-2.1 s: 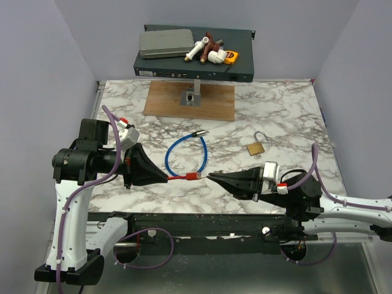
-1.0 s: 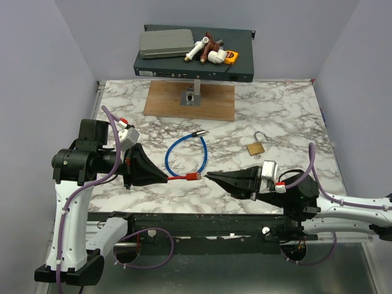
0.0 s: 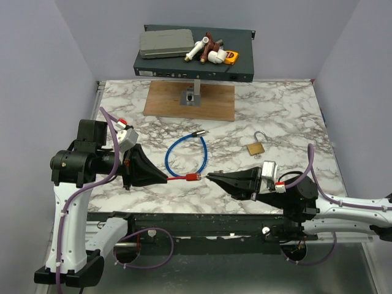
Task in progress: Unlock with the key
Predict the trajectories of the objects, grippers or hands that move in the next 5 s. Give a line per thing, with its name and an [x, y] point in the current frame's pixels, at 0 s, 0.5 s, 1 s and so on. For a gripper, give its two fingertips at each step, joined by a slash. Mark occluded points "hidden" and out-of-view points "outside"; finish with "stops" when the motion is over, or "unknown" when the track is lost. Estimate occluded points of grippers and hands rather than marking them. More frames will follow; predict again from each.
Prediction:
red cable padlock: [178, 180] [178, 180] [178, 180] [178, 180] [177, 181] [176, 179] [174, 175] [171, 176] [169, 178] stops
small silver key on ring: [206, 176] [205, 178] [205, 180] [204, 182] [203, 184] [203, 185] [205, 184] [208, 180] [207, 177] [205, 175] [205, 174]
robot's left gripper: [168, 178]/[168, 179] [168, 179]/[168, 180] [168, 179]/[168, 179] [168, 178]/[168, 179] [167, 175]/[167, 176] [167, 174]/[167, 175] [167, 167]/[167, 168] [168, 168]/[168, 168] [166, 169]/[168, 173] [170, 165]/[171, 176] [175, 170]/[170, 187]
robot's right gripper: [208, 174]/[208, 174] [205, 177]/[205, 177] [206, 178]/[206, 178] [205, 179]/[205, 179] [205, 182]/[205, 182] [203, 181]/[203, 181] [205, 182]/[205, 182] [210, 177]/[210, 177] [208, 175]/[208, 175] [205, 171]/[205, 171] [206, 171]/[206, 170]

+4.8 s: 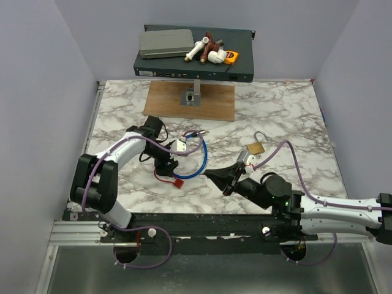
red cable padlock: [170, 179] [170, 179] [171, 179] [175, 181] [198, 183] [200, 186] stops
small silver key on ring: [204, 174] [206, 173] [216, 167] [222, 164] [233, 155] [237, 151] [245, 141] [243, 145] [245, 147] [251, 146] [252, 146]
robot's left gripper: [174, 163]/[173, 176] [179, 172]/[172, 188] [182, 179]/[177, 189] [187, 185]/[185, 191] [215, 184]/[214, 192] [218, 181]/[218, 199] [206, 147]/[208, 167] [192, 169]/[192, 190] [209, 182]/[206, 205] [213, 184]/[209, 204] [213, 183]/[210, 199]
robot's right gripper: [205, 170]/[205, 170] [207, 170]/[207, 170] [217, 163]/[217, 163] [224, 159]/[224, 159] [235, 151]/[235, 151] [238, 147]/[238, 147] [247, 137]/[247, 137] [247, 139]/[247, 139] [249, 143]/[249, 143] [254, 143]/[254, 143] [255, 142]/[255, 142]

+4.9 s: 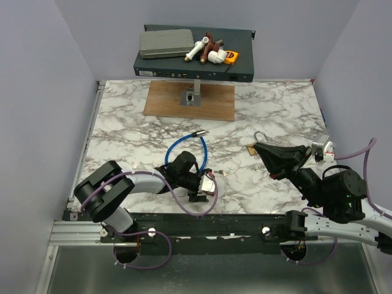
red cable padlock: [200, 186] [200, 186] [191, 166] [179, 140] [159, 132] [146, 127] [144, 126] [143, 126] stops
small silver key on ring: [252, 146] [254, 144] [246, 137] [236, 129] [214, 128] [192, 134] [181, 133] [177, 131] [174, 130] [172, 129] [169, 128]
robot's left gripper: [213, 184]/[209, 200] [214, 185]/[212, 197] [214, 192]/[212, 199] [200, 138]/[200, 148] [156, 121]/[160, 130] [161, 123]/[165, 132] [163, 123]/[167, 132] [161, 122]/[165, 132] stops
robot's right gripper: [255, 143]/[255, 142] [258, 140]/[258, 140] [255, 139]/[255, 139] [239, 126]/[239, 126] [199, 120]/[199, 120] [190, 132]/[190, 132] [175, 133]/[175, 133] [177, 129]/[177, 129] [178, 126]/[178, 126] [173, 126]/[173, 126] [172, 124]/[172, 124]

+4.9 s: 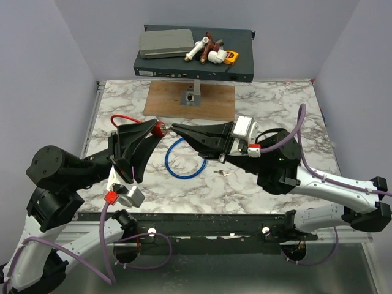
red cable padlock: [140, 126] [139, 125] [137, 124] [137, 124] [137, 124] [137, 124] [136, 123] [140, 134] [145, 150] [153, 161] [155, 163]
small silver key on ring: [170, 128] [168, 127] [167, 127] [166, 128] [166, 129] [165, 129] [164, 131] [179, 137] [200, 144] stops
robot's left gripper: [159, 123]/[164, 132] [157, 120]/[162, 130] [156, 119]/[162, 129] [156, 119]/[161, 128] [156, 119]/[161, 128] [156, 119]/[162, 129] [153, 117]/[160, 127] [157, 123]/[162, 131] [159, 151]/[163, 162] [166, 166]/[169, 177] [166, 175]/[169, 183]
robot's right gripper: [172, 124]/[172, 124] [171, 125]/[171, 125] [169, 126]/[169, 126] [168, 127]/[168, 127] [166, 130]/[166, 130] [166, 130]/[166, 130] [165, 131]/[165, 131] [169, 138]/[169, 138] [204, 142]/[204, 142] stops

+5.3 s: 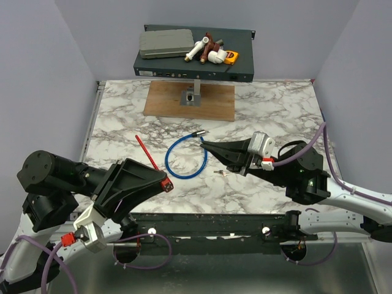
red cable padlock: [156, 165] [154, 148] [139, 135] [136, 137] stops
small silver key on ring: [201, 145] [194, 141] [177, 143] [173, 149] [171, 149] stops
robot's left gripper: [167, 178]/[170, 185] [177, 153]/[178, 159] [159, 135]/[161, 141] [157, 136]/[160, 143] [159, 140]/[161, 146] stops
robot's right gripper: [201, 142]/[201, 142] [196, 137]/[196, 137] [178, 144]/[178, 144] [175, 149]/[175, 149] [173, 149]/[173, 149] [170, 147]/[170, 147] stops

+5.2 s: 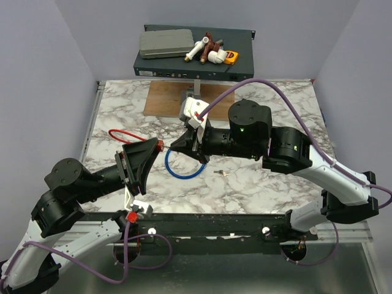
red cable padlock: [137, 140] [137, 140] [137, 140] [137, 140] [137, 140] [137, 140] [138, 140] [142, 134] [135, 104] [92, 45] [91, 93]
small silver key on ring: [169, 148] [169, 148] [168, 148] [168, 147] [167, 146] [165, 146] [164, 145] [168, 137] [164, 103] [125, 28] [115, 78]
robot's left gripper: [159, 142]/[161, 148] [160, 142]/[161, 148] [160, 142]/[162, 148] [159, 143]/[161, 148] [159, 141]/[161, 147] [159, 142]/[161, 148] [162, 143]/[163, 148] [165, 132]/[167, 139] [159, 104]/[164, 112] [106, 23]/[118, 32] [92, 71]/[103, 79]
robot's right gripper: [170, 146]/[170, 146] [170, 146]/[170, 146] [169, 146]/[169, 146] [168, 146]/[168, 146] [167, 145]/[167, 145] [165, 146]/[166, 145] [163, 146]/[163, 146] [162, 143]/[168, 127] [178, 125]/[194, 100] [177, 126]/[194, 105] [174, 116]/[190, 100]

